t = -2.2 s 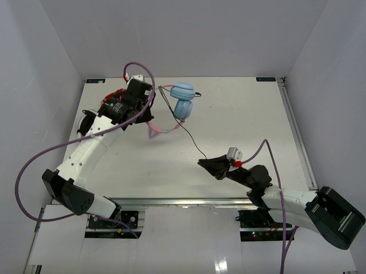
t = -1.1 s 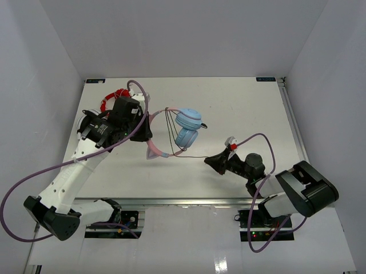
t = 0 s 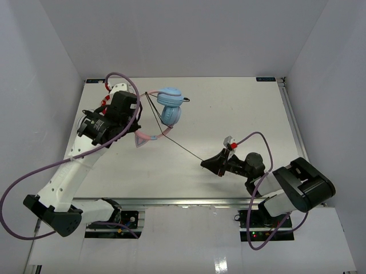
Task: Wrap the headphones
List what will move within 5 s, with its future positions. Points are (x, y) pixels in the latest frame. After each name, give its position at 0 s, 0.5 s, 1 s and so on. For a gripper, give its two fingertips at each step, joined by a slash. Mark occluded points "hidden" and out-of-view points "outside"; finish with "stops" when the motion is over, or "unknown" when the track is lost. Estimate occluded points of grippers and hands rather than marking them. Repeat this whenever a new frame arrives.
pink and blue cat-ear headphones: (160, 116) (157, 111) (160, 115) (175, 131) (182, 144) (185, 151) (187, 155) (188, 154) (189, 156) (188, 155) (189, 153)
robot's left gripper: (130, 123)/(133, 122) (128, 119)/(130, 119) (129, 119)/(132, 118) (147, 131)/(150, 131) (164, 145)/(166, 146) (167, 143)/(169, 144) (168, 143)/(170, 145) (172, 142)/(174, 143) (173, 145)/(174, 147) (169, 142)/(175, 150) (170, 135)/(178, 146)
robot's right gripper: (201, 163)/(201, 162) (202, 164)/(202, 163) (201, 166)/(201, 166) (198, 166)/(198, 166) (197, 153)/(197, 153) (198, 121)/(198, 121) (202, 131)/(202, 130) (206, 134)/(206, 134) (206, 141)/(206, 140) stops

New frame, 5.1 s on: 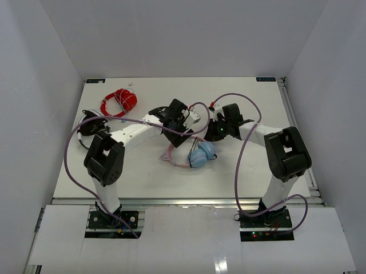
pink and blue cat-ear headphones: (189, 152) (189, 151) (189, 151) (189, 151) (189, 151) (189, 151) (189, 150) (189, 145) (188, 138) (190, 136) (190, 136)
robot's left gripper: (170, 133)/(179, 145) (189, 131)/(198, 143) (191, 142)/(200, 152) (178, 136)/(192, 143) (149, 141)/(167, 142) (141, 142)/(160, 141) stops
robot's right gripper: (204, 139)/(205, 139) (203, 139)/(203, 139) (198, 133)/(204, 132) (202, 115)/(211, 113) (201, 155)/(201, 155) (196, 171)/(196, 171) (206, 161)/(206, 161) (211, 143)/(211, 143) (208, 120)/(208, 120) (214, 116)/(217, 116) (196, 131)/(204, 127)

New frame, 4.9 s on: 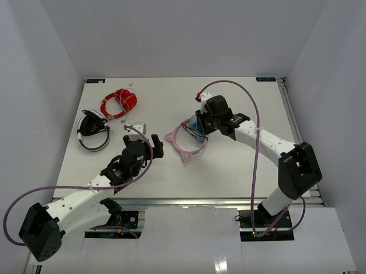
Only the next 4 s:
pink and blue cat-ear headphones: (190, 136) (190, 136) (190, 136) (190, 136) (196, 136) (209, 134) (216, 132) stops
robot's left gripper: (143, 143)/(162, 143) (144, 142)/(162, 142) (144, 141)/(162, 142) (144, 142)/(162, 142) (144, 142)/(162, 142) (143, 142)/(162, 142) (143, 142)/(162, 142) (153, 142)/(170, 145) (156, 142)/(172, 148)
robot's right gripper: (198, 129)/(201, 128) (195, 133)/(210, 128) (194, 137)/(209, 132) (198, 136)/(210, 132) (208, 131)/(218, 129) (222, 132)/(231, 130) (223, 131)/(239, 127) (210, 125)/(228, 120) (212, 148)/(228, 145)

